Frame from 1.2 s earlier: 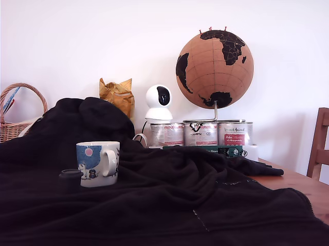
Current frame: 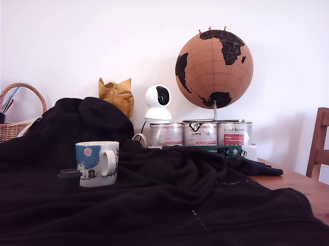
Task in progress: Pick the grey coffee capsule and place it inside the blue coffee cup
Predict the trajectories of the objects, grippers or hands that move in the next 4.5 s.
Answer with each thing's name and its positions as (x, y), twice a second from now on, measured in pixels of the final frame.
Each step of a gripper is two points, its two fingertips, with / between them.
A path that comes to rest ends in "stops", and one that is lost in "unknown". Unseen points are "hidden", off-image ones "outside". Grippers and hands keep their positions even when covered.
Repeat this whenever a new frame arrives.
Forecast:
grey coffee capsule: (71, 181) (71, 181) (71, 181) (70, 181) (79, 141) (88, 100) (92, 125) hidden hidden hidden
gripper: (3, 118)/(4, 118) (16, 154)/(32, 154) (57, 172)/(77, 171) (72, 182)/(83, 182) (78, 166)/(88, 165) (91, 98)/(101, 96) (97, 123)/(107, 122) (91, 127)/(109, 125) (68, 79)/(85, 76) (23, 59)/(30, 57)

